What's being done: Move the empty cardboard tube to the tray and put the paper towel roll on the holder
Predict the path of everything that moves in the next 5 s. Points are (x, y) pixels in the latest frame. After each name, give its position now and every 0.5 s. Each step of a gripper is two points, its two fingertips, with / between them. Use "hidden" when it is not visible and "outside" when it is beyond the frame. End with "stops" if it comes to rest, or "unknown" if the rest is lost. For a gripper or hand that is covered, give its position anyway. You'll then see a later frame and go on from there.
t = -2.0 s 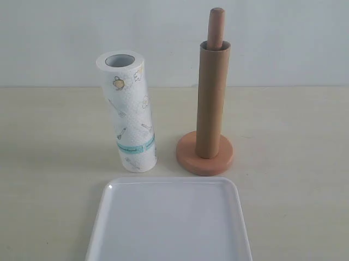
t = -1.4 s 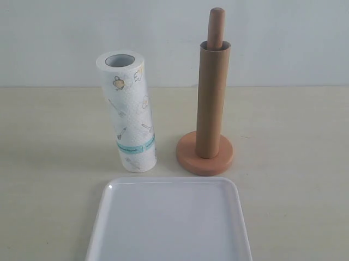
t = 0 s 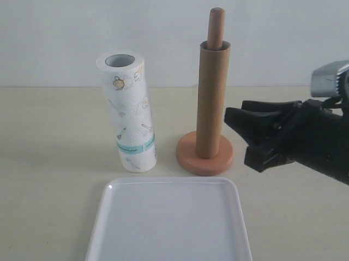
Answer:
brown cardboard tube: (212, 100) (212, 100) (212, 98) (215, 86) (218, 73) (237, 0) hidden (317, 53) (242, 157) (229, 200) (201, 199)
robot's right gripper: (226, 114)/(243, 106) (199, 114)/(243, 99) (195, 112)/(236, 100) (201, 107)/(224, 100) (205, 83)/(229, 76) outside outside (292, 71)/(325, 56) (221, 180)/(240, 153) (216, 215)/(230, 186) (194, 210)/(202, 178)

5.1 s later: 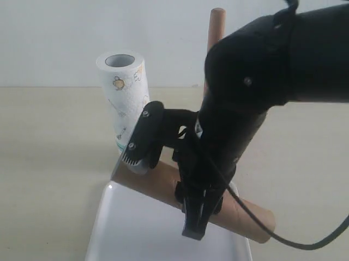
brown cardboard tube: (194, 197) (166, 197) (173, 209) (168, 211) (170, 217) (172, 223) (169, 222) stops
robot's right gripper: (188, 214)/(194, 180) (164, 212)/(168, 179) (169, 224)/(171, 192) (164, 226)/(166, 194) (167, 238)/(169, 206) (167, 239)/(169, 207) (162, 237)/(165, 205) (161, 245)/(166, 201) (161, 239)/(168, 186) (156, 222)/(165, 167) (167, 204)/(179, 142)

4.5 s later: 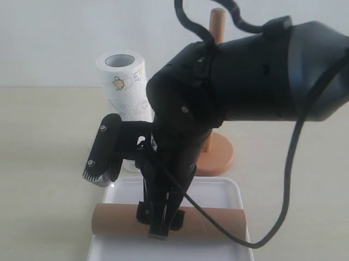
robot's right gripper: (156, 222)/(165, 167) (167, 204)/(179, 142) (220, 173)/(220, 171) (221, 173)/(221, 172) (221, 174)/(221, 172) (226, 101)/(227, 100) (281, 76)/(282, 76) outside outside outside outside

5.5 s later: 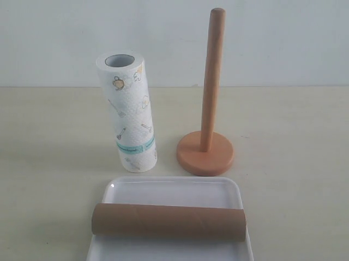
robot's left gripper: outside outside outside outside outside outside (68, 116)/(70, 117) (72, 111)/(106, 133) (86, 110)/(116, 132) (113, 103)/(140, 127) (118, 98)/(146, 121)

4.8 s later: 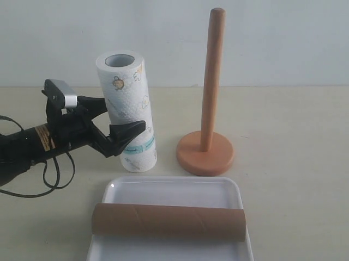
white printed paper towel roll: (129, 111) (129, 111) (127, 109) (126, 109) (124, 83) (121, 29) (154, 0) (197, 0) (206, 0) (211, 10) (215, 25)
robot's left gripper: (118, 102)/(145, 125) (118, 96)/(146, 118) (115, 95)/(144, 113) (119, 97)/(140, 110) (122, 94)/(142, 107) (106, 16)/(131, 32) outside outside outside outside outside/(237, 2)

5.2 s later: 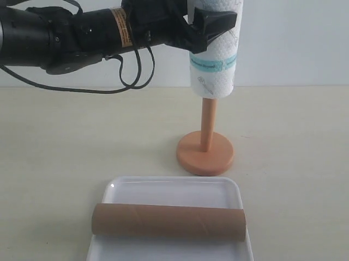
white printed paper towel roll: (216, 30) (217, 43) (219, 61) (220, 77) (218, 87) (215, 91) (213, 94) (213, 101) stops
robot's left gripper: outside/(238, 17) (214, 16)/(241, 36) (214, 44)/(238, 62) (216, 69)/(238, 87) (213, 77)/(235, 95) (211, 78)/(234, 95) (206, 82)/(231, 95) (205, 89)/(234, 105) (205, 84)/(235, 99) (197, 75)/(227, 90) (182, 89)/(204, 91)

